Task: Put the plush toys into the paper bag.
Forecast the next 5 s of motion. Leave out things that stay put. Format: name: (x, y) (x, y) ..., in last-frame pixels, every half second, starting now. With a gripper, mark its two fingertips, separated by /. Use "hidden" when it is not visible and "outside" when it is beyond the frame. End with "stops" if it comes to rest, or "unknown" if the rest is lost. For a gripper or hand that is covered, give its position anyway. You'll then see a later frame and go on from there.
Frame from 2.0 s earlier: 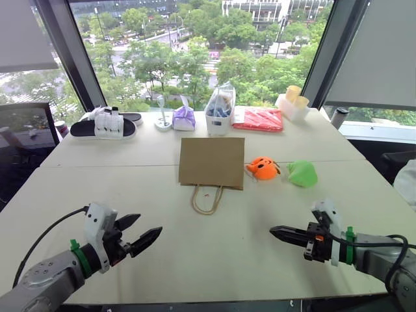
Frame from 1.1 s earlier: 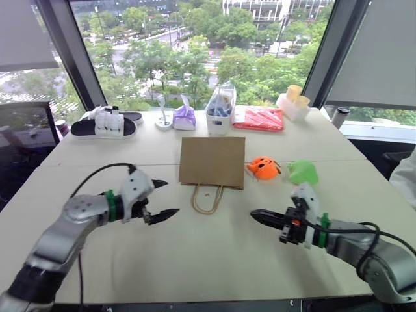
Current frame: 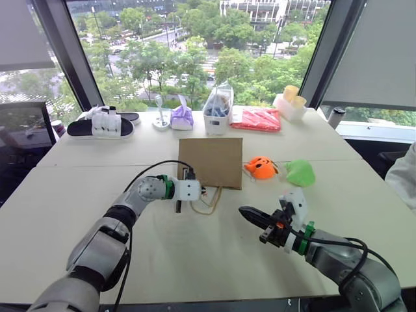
brown paper bag: (210, 164) (213, 162) (218, 176) (201, 182) (191, 179) (188, 179) (185, 181) (180, 183) (184, 180) (188, 178) (185, 180)
orange plush toy: (261, 168) (255, 166) (255, 166) (255, 166) (255, 166) (254, 166) (252, 166) (248, 165) (246, 165) (244, 165) (258, 146)
green plush toy: (300, 173) (292, 170) (292, 170) (292, 170) (292, 170) (291, 170) (289, 169) (283, 168) (283, 167) stops
left gripper: (205, 189)/(206, 192) (215, 166)/(216, 168) (231, 161)/(232, 163) (219, 144)/(220, 146) (216, 133)/(216, 135) (210, 136)/(211, 139) (202, 144)/(203, 146) (201, 150)/(202, 153) (211, 149)/(211, 152) (220, 149)/(220, 151) (216, 151)/(217, 153)
right gripper: (239, 209)/(240, 207) (224, 190)/(226, 189) (219, 190)/(221, 188) (211, 189)/(213, 187) (213, 183)/(215, 181) (235, 166)/(243, 165) (257, 158)/(275, 158) (261, 158)/(285, 156) (249, 158)/(268, 155) (236, 157)/(250, 153) (255, 146)/(264, 141)

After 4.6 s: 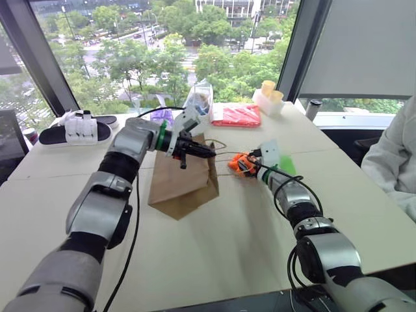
brown paper bag: (183, 179) (186, 180) (189, 181) (193, 182) (195, 184) (195, 184) (199, 185) stops
orange plush toy: (242, 164) (262, 141) (269, 133) (228, 174) (213, 180) (211, 180) hidden hidden hidden hidden hidden
green plush toy: (281, 166) (280, 166) (280, 166) (284, 168) (284, 168) hidden (283, 168) (279, 158) (264, 152) (229, 177) (220, 182)
left gripper: (216, 153)/(216, 155) (217, 150)/(217, 153) (218, 147)/(219, 150) (222, 145)/(223, 148) (225, 150)/(226, 153) (224, 150)/(224, 153) (229, 152)/(230, 155) (229, 152)/(230, 155) (229, 152)/(230, 154) (231, 150)/(232, 153) (229, 148)/(230, 151)
right gripper: (237, 161)/(247, 155) (260, 142)/(268, 138) (269, 136)/(276, 133) (230, 175)/(236, 168) (214, 176)/(219, 166) (244, 163)/(259, 146) (283, 156)/(302, 149) (274, 158)/(282, 152) (260, 153)/(266, 149) (223, 177)/(229, 168) (231, 179)/(242, 166)

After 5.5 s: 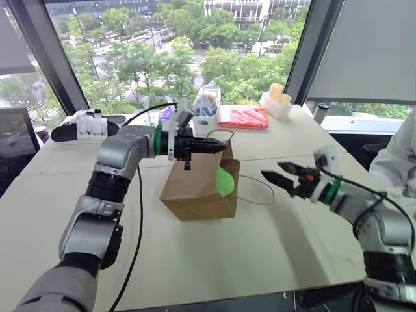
brown paper bag: (201, 185) (206, 180) (214, 176) (222, 171) (209, 176) (213, 179) (214, 180) (219, 183) (223, 187) (224, 195) (224, 195)
orange plush toy: hidden hidden hidden hidden (214, 170) (215, 173) (216, 174) (224, 176) (231, 180) (233, 185) (232, 185)
green plush toy: (220, 181) hidden hidden hidden hidden hidden hidden hidden hidden (222, 198) (222, 197)
left gripper: (226, 145)/(227, 148) (224, 138)/(225, 140) (225, 129)/(225, 131) (225, 120)/(226, 122) (224, 126)/(224, 128) (225, 129)/(226, 131) (228, 133)/(228, 135) (219, 133)/(220, 135) (211, 135)/(213, 139) (203, 143)/(209, 154) (186, 146)/(196, 159)
right gripper: (261, 172)/(277, 163) (275, 164)/(288, 162) (283, 141)/(291, 139) (291, 118)/(294, 116) (280, 148)/(282, 147) (270, 171)/(272, 170) (266, 162)/(268, 161) (260, 150)/(262, 149) (255, 144)/(257, 143) (255, 164)/(258, 162) (264, 181)/(271, 176)

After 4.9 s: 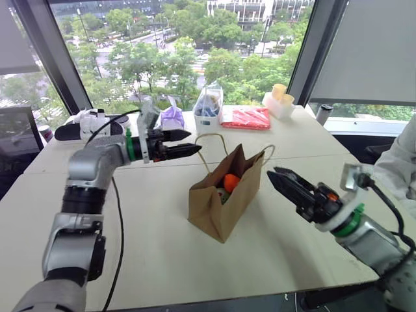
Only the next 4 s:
brown paper bag: (224, 195) (225, 195) (229, 197) (232, 198) (232, 201) (233, 204) (226, 182) (242, 185) (243, 191)
left gripper: (192, 133)/(202, 147) (173, 187)/(183, 202) (195, 201)/(207, 226) (205, 203)/(220, 229) (205, 203)/(215, 219) (205, 204)/(209, 210) (200, 178)/(202, 180) (212, 170)/(216, 177) (209, 171)/(216, 196)
right gripper: (266, 172)/(274, 167) (253, 207)/(257, 204) (232, 205)/(234, 203) (221, 205)/(224, 204) (226, 206)/(228, 204) (230, 206)/(232, 204) (249, 200)/(251, 199) (258, 203)/(261, 201) (266, 207)/(269, 206)

